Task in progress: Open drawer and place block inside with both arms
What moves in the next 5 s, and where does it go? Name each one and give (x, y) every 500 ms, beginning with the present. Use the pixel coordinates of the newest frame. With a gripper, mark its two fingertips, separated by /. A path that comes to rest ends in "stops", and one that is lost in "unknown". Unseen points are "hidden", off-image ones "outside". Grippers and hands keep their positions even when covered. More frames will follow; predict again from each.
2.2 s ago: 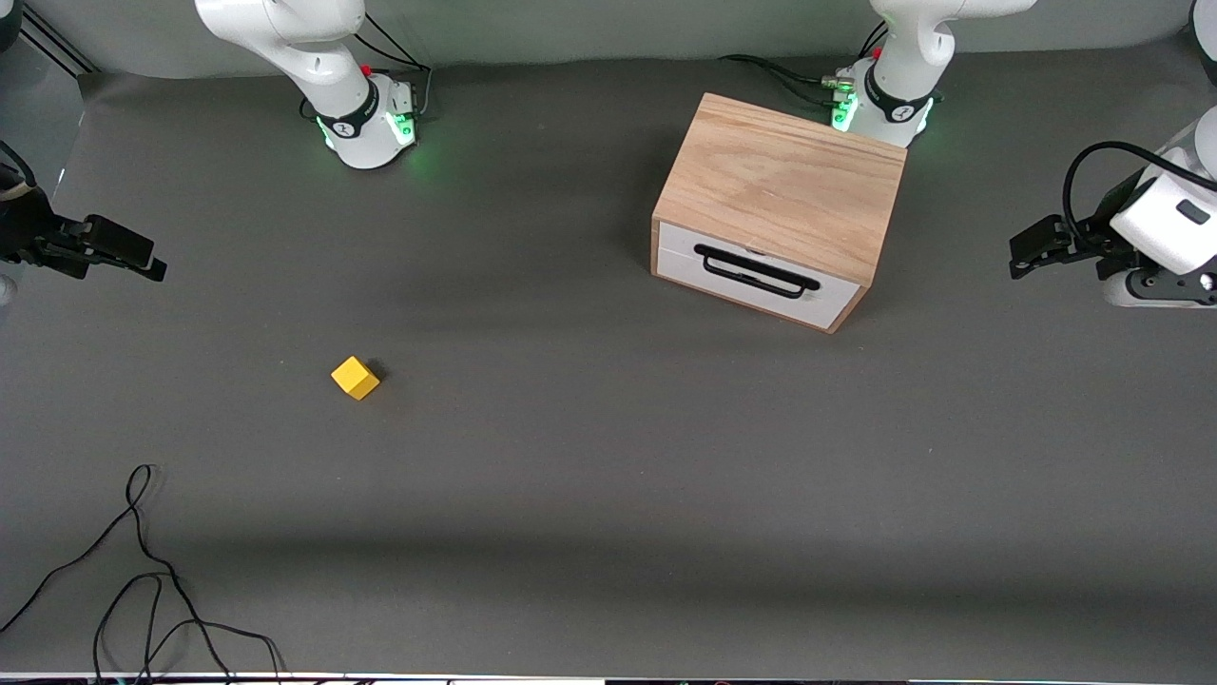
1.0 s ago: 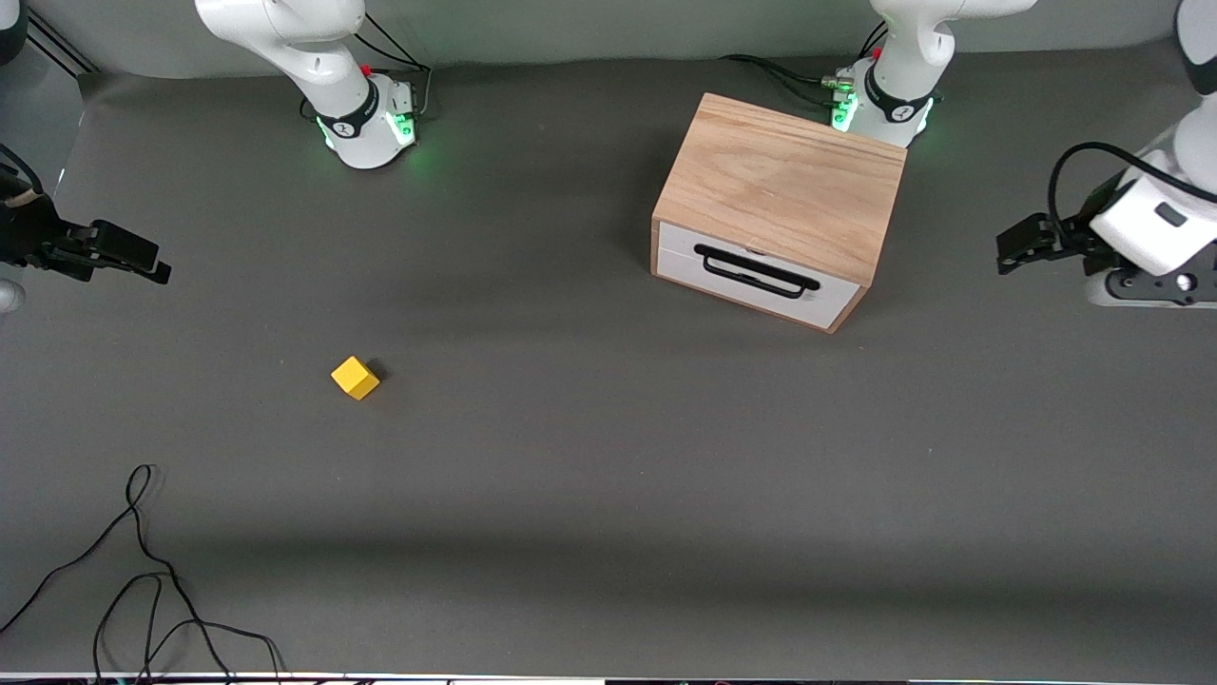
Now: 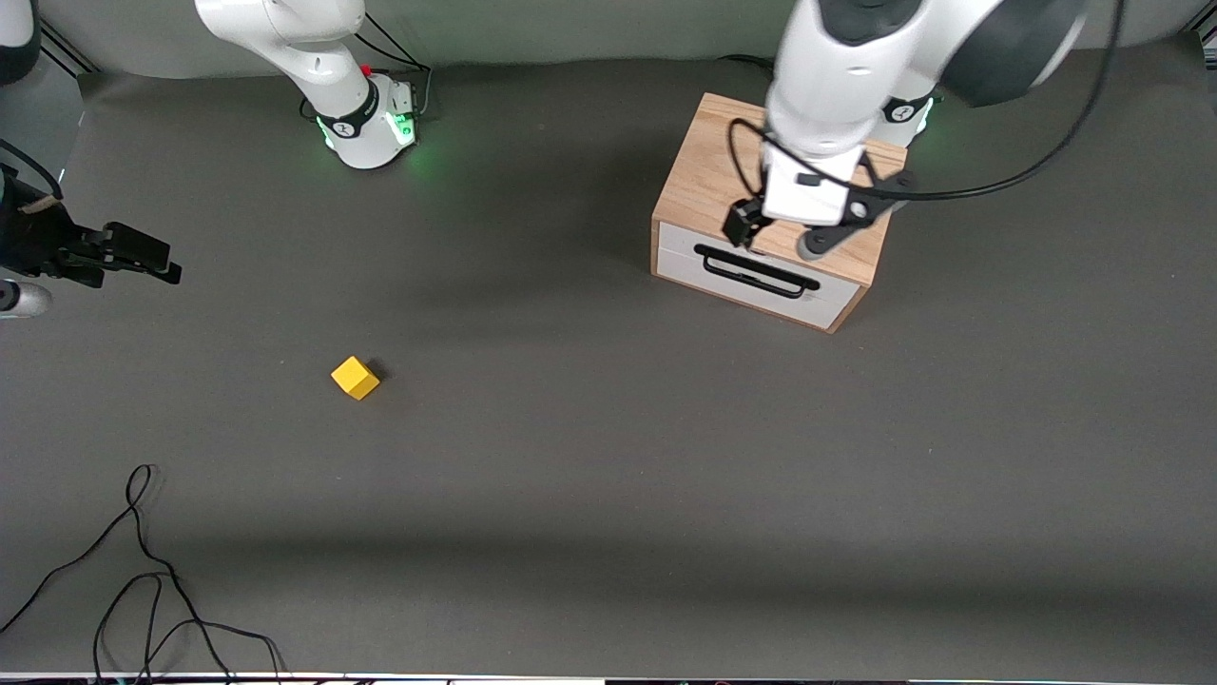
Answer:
yellow block: (356, 377) (356, 377) (356, 377) (356, 377) (356, 377) (356, 377) (351, 377) (290, 356) (204, 325) (181, 315) (187, 315)
white-fronted wooden drawer: (772, 232) (772, 232) (772, 232) (772, 232) (772, 232) (772, 232) (765, 247) (756, 268) (744, 295) (737, 310) (735, 313)
robot's left gripper: (748, 242)/(807, 203) (723, 257)/(769, 209) (726, 305)/(762, 256) (732, 314)/(761, 265) (731, 318)/(759, 271) (727, 327)/(754, 281) (718, 345)/(745, 298) (706, 372)/(734, 326) (694, 403)/(721, 356) (686, 424)/(712, 376) (686, 444)/(712, 395)
robot's right gripper: (105, 280)/(176, 277) (160, 319)/(224, 300) (266, 354)/(320, 333) (308, 385)/(356, 362) (331, 404)/(375, 379) (336, 401)/(376, 379) (347, 394)/(372, 381) (289, 379)/(319, 367) (188, 350)/(222, 339) (166, 338)/(202, 332) (171, 339)/(206, 333)

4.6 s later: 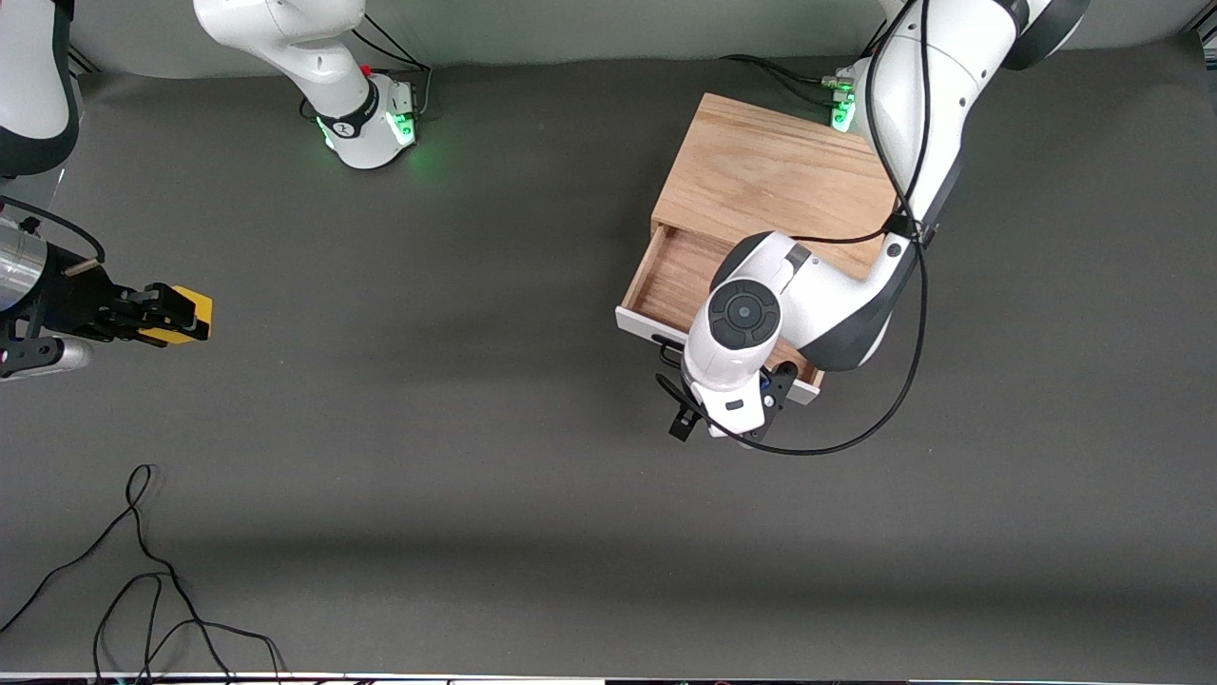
yellow block: (183, 316) (188, 314) (275, 309) (433, 305) (582, 297) (673, 289) (689, 290) stops
robot's left gripper: (684, 426)/(711, 378) (690, 455)/(716, 404) (826, 429)/(862, 372) (995, 331)/(1058, 292) (1035, 274)/(1109, 255) (1016, 285)/(1094, 279) (1022, 282)/(1104, 283) (1025, 285)/(1107, 286) stops
robot's right gripper: (169, 339)/(204, 333) (171, 339)/(206, 333) (244, 330)/(280, 328) (416, 324)/(453, 332) (558, 306)/(591, 321) (657, 285)/(687, 300) (669, 286)/(697, 299) (670, 296)/(697, 309) (665, 301)/(693, 315) (663, 295)/(708, 317) (609, 272)/(662, 299)

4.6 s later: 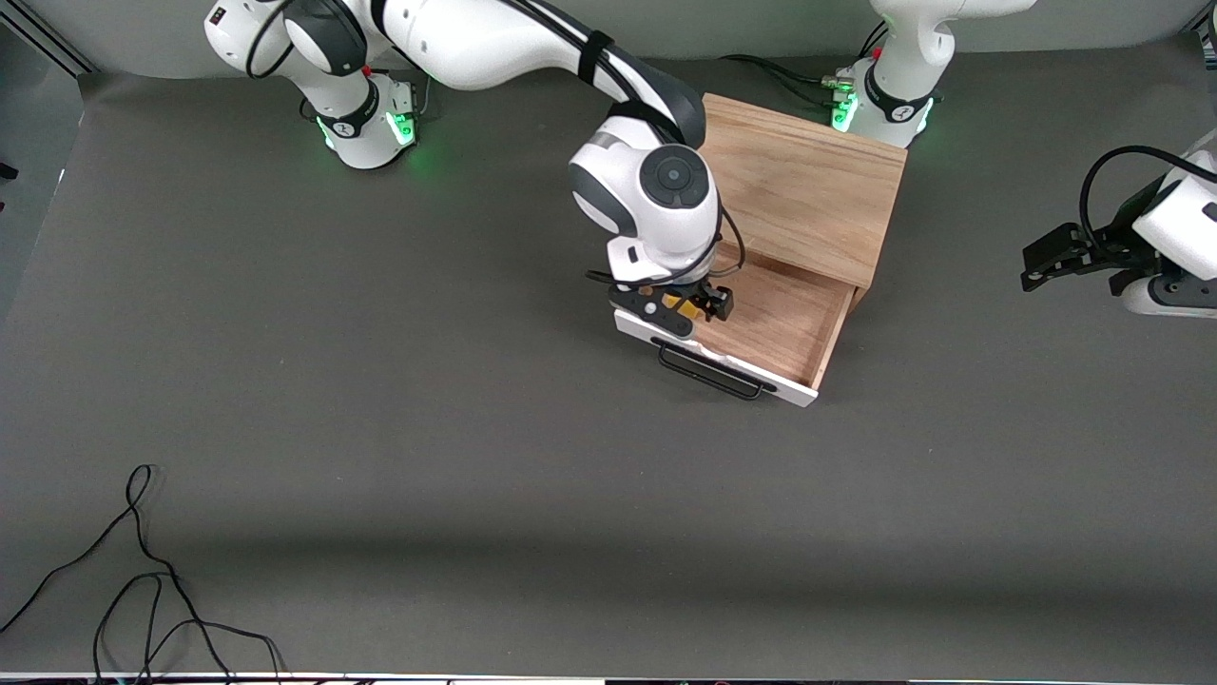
robot's right gripper: (658, 291)/(706, 315) (573, 263)/(630, 289) (318, 236)/(392, 248) (137, 281)/(214, 279) (132, 307)/(211, 298) (135, 307)/(214, 297) (124, 313)/(200, 302) (99, 306)/(172, 294) (117, 286)/(191, 273) (141, 277)/(213, 270) (124, 288)/(199, 282)

